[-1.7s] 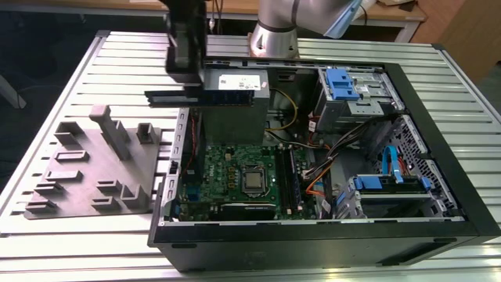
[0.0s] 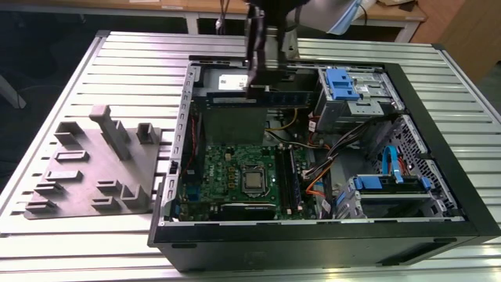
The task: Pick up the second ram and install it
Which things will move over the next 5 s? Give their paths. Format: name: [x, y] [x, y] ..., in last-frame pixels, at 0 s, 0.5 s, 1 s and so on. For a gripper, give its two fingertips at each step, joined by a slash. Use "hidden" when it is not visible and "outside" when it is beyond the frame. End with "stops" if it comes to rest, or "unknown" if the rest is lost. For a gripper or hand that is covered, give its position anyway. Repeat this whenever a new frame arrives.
blue RAM stick: [259, 99] [264, 103] [270, 106] [275, 109] [280, 112] [280, 114] [280, 115] [279, 116] [278, 118] [277, 120] [275, 122]
gripper: [256, 95]/[256, 95] [271, 96]/[271, 96] [278, 99]/[278, 99] [279, 104]/[279, 104] [279, 108]/[279, 108] [279, 111]/[279, 111] [279, 111]/[279, 111] [278, 112]/[278, 112] [277, 113]/[277, 113] [276, 115]/[276, 115] [274, 119]/[274, 119]

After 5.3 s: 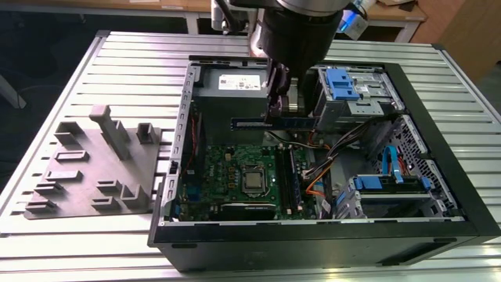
blue RAM stick: [274, 124] [272, 126] [270, 129] [270, 130] [270, 132] stops
gripper: [272, 120]/[272, 120] [270, 123]/[270, 123] [269, 125]/[269, 125] [269, 127]/[269, 127] [269, 129]/[269, 129] stops

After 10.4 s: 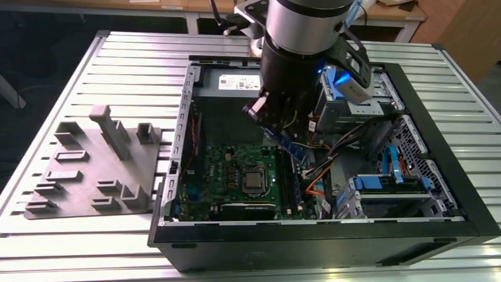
blue RAM stick: [278, 136] [279, 137] [280, 138] [280, 139] [281, 140] [281, 141] [282, 142] [282, 143] stops
gripper: [276, 130]/[276, 130] [276, 130]/[276, 130] [277, 130]/[277, 130] [278, 130]/[278, 130] [279, 131]/[279, 131] [280, 132]/[280, 132] [281, 132]/[281, 132] [281, 133]/[281, 133] [282, 134]/[282, 134] [282, 134]/[282, 134] [286, 134]/[286, 134]

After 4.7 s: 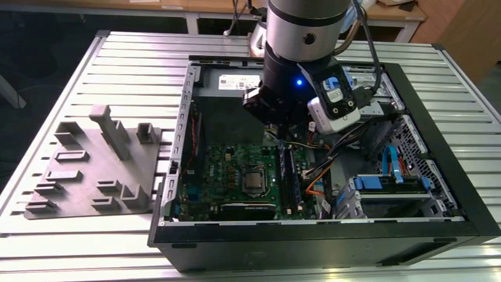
blue RAM stick: [283, 145] [284, 147] [285, 148] [286, 150] [288, 152] [288, 154] [287, 158] [287, 160] [287, 163] [286, 165] [285, 166]
gripper: [284, 134]/[284, 134] [288, 135]/[288, 135] [288, 136]/[288, 136] [288, 138]/[288, 138] [288, 139]/[288, 139] [287, 140]/[287, 140] [287, 142]/[287, 142] [287, 144]/[287, 144] [287, 146]/[287, 146] stops

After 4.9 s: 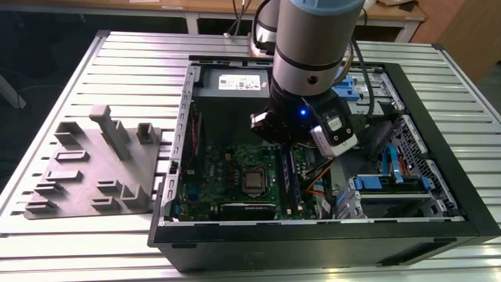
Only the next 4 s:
blue RAM stick: [285, 166] [284, 168] [283, 170] [285, 171] [288, 172] [287, 176] stops
gripper: [286, 150]/[286, 150] [286, 151]/[286, 151] [285, 154]/[285, 154] [285, 155]/[285, 155] [289, 156]/[289, 156] [289, 159]/[289, 159] stops

